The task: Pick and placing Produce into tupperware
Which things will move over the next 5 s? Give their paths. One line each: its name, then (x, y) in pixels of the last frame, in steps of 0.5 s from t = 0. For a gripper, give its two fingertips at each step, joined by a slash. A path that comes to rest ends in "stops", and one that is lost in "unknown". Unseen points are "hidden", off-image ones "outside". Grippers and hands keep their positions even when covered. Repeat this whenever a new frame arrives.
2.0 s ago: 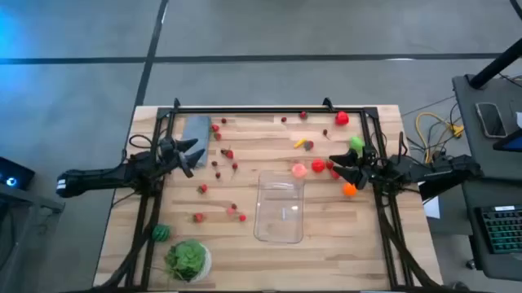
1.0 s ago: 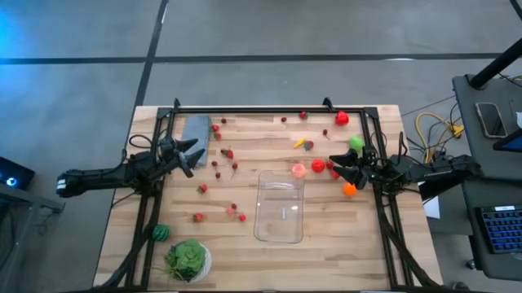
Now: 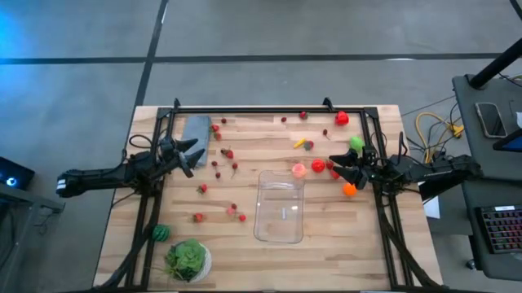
robot's right gripper: (332, 167)/(329, 157) (332, 167)/(329, 157) (335, 149)/(334, 145) (347, 136)/(341, 135) (359, 94)/(362, 90) (351, 122)/(370, 123) (343, 135)/(358, 130) (350, 135)/(361, 129) (349, 144)/(363, 135) stops

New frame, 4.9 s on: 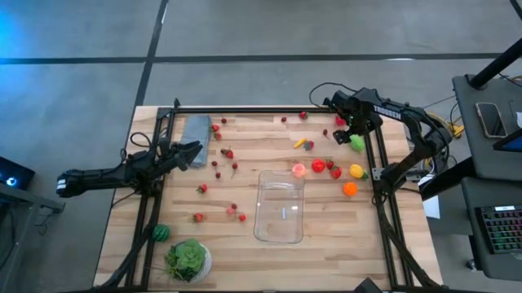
light green toy fruit: (356, 144) (356, 144) (356, 144) (354, 146) (351, 145) (348, 145) (326, 150) (297, 171) (276, 202) (275, 208) (277, 199)
robot's left gripper: (201, 143)/(204, 147) (200, 143)/(204, 146) (202, 145)/(205, 149) (204, 148)/(207, 153) (204, 149)/(207, 153) (205, 149)/(207, 154) (205, 149)/(207, 154) (205, 149)/(207, 154) (205, 150)/(207, 155) (206, 160)/(205, 167) (176, 179)/(178, 190)
robot's right gripper: (349, 143)/(363, 136) (346, 142)/(361, 138) (351, 146)/(364, 141) (351, 154)/(363, 149) (344, 146)/(357, 141) (344, 147)/(354, 143) (320, 145)/(331, 142) (283, 170)/(292, 166) (269, 194)/(282, 187) (271, 174)/(286, 164) (294, 186)/(307, 171)

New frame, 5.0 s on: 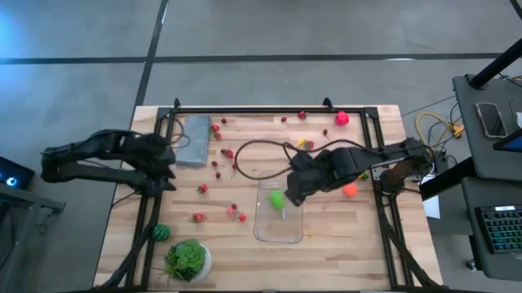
striped toy watermelon: (161, 233) (161, 233) (161, 233) (161, 233) (161, 233) (161, 232) (161, 230) (163, 220) hidden hidden hidden
robot's left gripper: (176, 179)/(178, 190) (167, 201)/(164, 213) (158, 217)/(164, 228) (162, 225)/(167, 237) (162, 224)/(163, 238) (161, 222)/(162, 236) (162, 220)/(162, 234) (178, 209)/(178, 224) (168, 207)/(169, 222) (179, 203)/(179, 218) (189, 194)/(188, 208)
robot's right gripper: (294, 186)/(307, 171) (303, 195)/(316, 180) (302, 192)/(314, 177) (300, 189)/(312, 174) (299, 190)/(312, 175) (299, 189)/(312, 174) (300, 189)/(312, 173) (301, 189)/(313, 173) (303, 190)/(315, 174) stops

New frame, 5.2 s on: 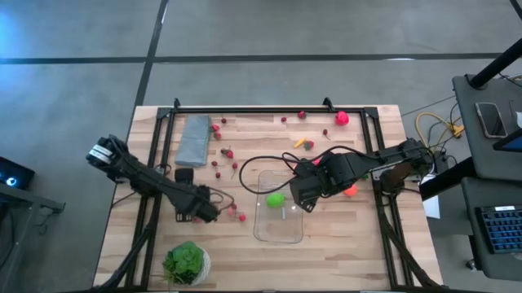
striped toy watermelon: hidden (176, 200) (176, 200) (176, 200) (177, 200) (177, 200) (176, 201) (175, 201) (202, 203) (260, 187) (271, 197)
robot's left gripper: (185, 184)/(184, 198) (215, 195)/(215, 207) (185, 181)/(190, 194) (175, 186)/(178, 203) (179, 191)/(180, 208) (174, 192)/(175, 209) (178, 193)/(178, 209) (177, 193)/(177, 207) (208, 190)/(209, 205) (262, 178)/(263, 195) (272, 187)/(274, 203)
robot's right gripper: (305, 191)/(316, 174) (305, 191)/(316, 174) (305, 191)/(316, 174) (305, 191)/(317, 174) (305, 190)/(317, 175) (305, 190)/(317, 175) (305, 190)/(317, 174) (305, 190)/(317, 174) (305, 189)/(317, 174) (322, 168)/(338, 160) (333, 170)/(349, 164)

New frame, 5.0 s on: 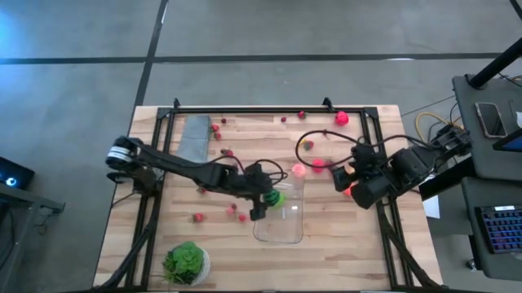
light green toy fruit: (277, 200) (285, 197) (289, 196) (291, 195) stops
striped toy watermelon: (271, 197) (269, 208) (282, 215) (281, 225) (283, 233) stops
robot's left gripper: (272, 187)/(274, 203) (270, 184)/(276, 200) (237, 177)/(243, 194) (205, 174)/(211, 191) (199, 176)/(206, 193) (199, 175)/(205, 192) (205, 164)/(212, 182) stops
robot's right gripper: (333, 170)/(349, 164) (333, 171)/(349, 164) (334, 182)/(350, 174) (339, 190)/(355, 179) (345, 193)/(362, 192) (342, 185)/(359, 190) (344, 185)/(360, 193) (348, 187)/(364, 194) (348, 184)/(364, 191) (347, 185)/(358, 190) (333, 186)/(346, 191)

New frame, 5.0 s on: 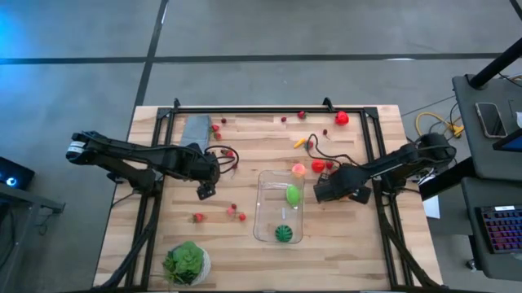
robot's left gripper: (207, 163)/(213, 180) (207, 163)/(214, 180) (207, 169)/(214, 186) (192, 180)/(204, 193) (190, 193)/(199, 206) (193, 210)/(205, 221) (189, 210)/(200, 221) (192, 213)/(201, 221) (196, 216)/(202, 222) (195, 218)/(200, 223) (218, 203)/(221, 209)
robot's right gripper: (333, 186)/(346, 191) (294, 189)/(305, 188) (276, 191)/(291, 185) (281, 165)/(298, 159) (298, 101)/(314, 94) (316, 74)/(333, 67) (310, 77)/(325, 70) stops

